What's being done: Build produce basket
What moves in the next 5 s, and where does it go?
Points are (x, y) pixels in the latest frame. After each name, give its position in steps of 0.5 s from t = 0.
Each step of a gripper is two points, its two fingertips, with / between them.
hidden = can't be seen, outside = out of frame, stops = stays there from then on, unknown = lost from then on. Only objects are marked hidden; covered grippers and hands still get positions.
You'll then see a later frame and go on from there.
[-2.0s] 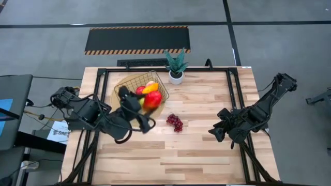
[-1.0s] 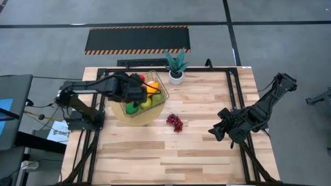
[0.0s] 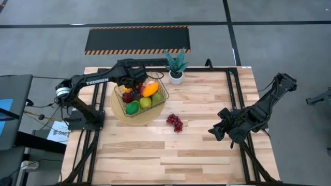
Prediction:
bunch of red grapes: (175, 123) (175, 123) (175, 123) (175, 123) (175, 123) (175, 123) (175, 123) (176, 123) (179, 128) (180, 145) (178, 158)
robot's left gripper: (132, 81)/(136, 90) (132, 81)/(135, 90) (130, 81)/(133, 91) (140, 82)/(143, 92) (166, 102)/(165, 115) (175, 112)/(172, 124) (175, 115)/(172, 126) (173, 118)/(172, 125) (174, 124)/(174, 129) (173, 142)/(172, 147) (176, 157)/(169, 161)

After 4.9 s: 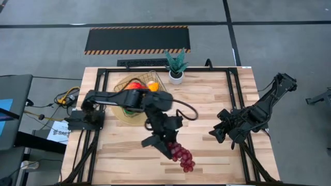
bunch of red grapes: (182, 157) (165, 165) (149, 174) (162, 147) (170, 112) (160, 92) (149, 89) (148, 95) (149, 102) (149, 105) (149, 105)
robot's left gripper: (176, 154)/(171, 158) (159, 167)/(145, 170) (150, 179)/(136, 181) (166, 158)/(161, 165) (165, 109)/(168, 116) (153, 92)/(157, 98) (142, 86)/(146, 91) (146, 95)/(149, 100) (146, 100)/(151, 107) (149, 87)/(155, 95) (139, 74)/(142, 85)
robot's right gripper: (209, 133)/(213, 128) (208, 133)/(213, 128) (208, 133)/(213, 128) (208, 133)/(213, 128) (208, 133)/(213, 128) (209, 132)/(214, 127) (209, 132)/(214, 127) (209, 132)/(214, 127) (209, 132)/(213, 127) (207, 129)/(211, 123) (215, 102)/(218, 93)

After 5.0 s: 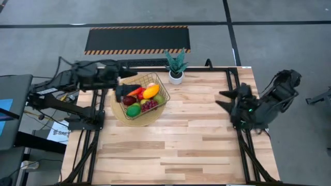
robot's left gripper: (139, 74)/(142, 85) (135, 93)/(134, 104) (133, 99)/(132, 108) (130, 100)/(129, 109) (130, 103)/(130, 111) stops
robot's right gripper: (215, 102)/(218, 93) (219, 112)/(218, 103) (215, 114)/(213, 106) (214, 111)/(212, 103) (210, 112)/(209, 104) stops

